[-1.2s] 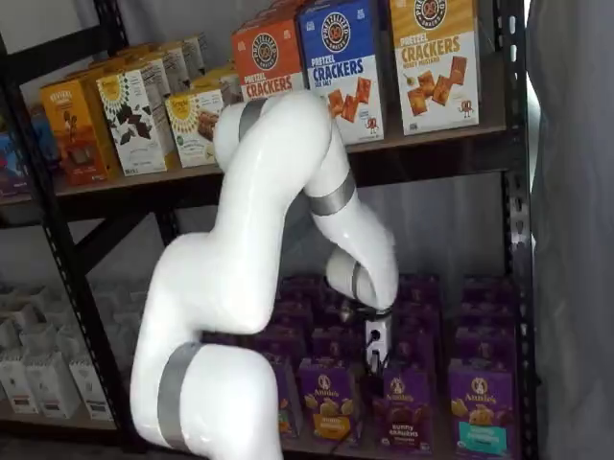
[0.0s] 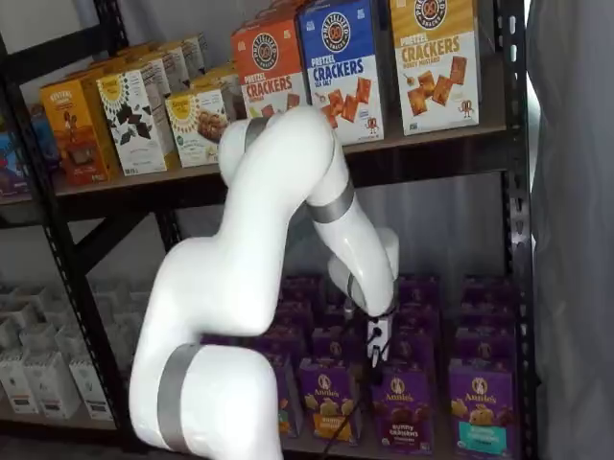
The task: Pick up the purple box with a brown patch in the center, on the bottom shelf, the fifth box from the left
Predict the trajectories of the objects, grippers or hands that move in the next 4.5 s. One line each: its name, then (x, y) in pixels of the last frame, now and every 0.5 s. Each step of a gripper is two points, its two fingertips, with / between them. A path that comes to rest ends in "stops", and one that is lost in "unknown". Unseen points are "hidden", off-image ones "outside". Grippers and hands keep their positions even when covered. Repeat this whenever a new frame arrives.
purple box with brown patch: (402, 408) (402, 408) (402, 408) (402, 409) (403, 409) (403, 409) (403, 410) (399, 414) (388, 415) (377, 413)
gripper: (376, 381)/(381, 348) (383, 393)/(387, 362) (387, 400)/(390, 369) (386, 396)/(389, 373) (386, 395)/(389, 372) (386, 394)/(387, 376) (386, 394)/(387, 381) (382, 397)/(384, 384) (371, 397)/(373, 385) (360, 391)/(362, 378)

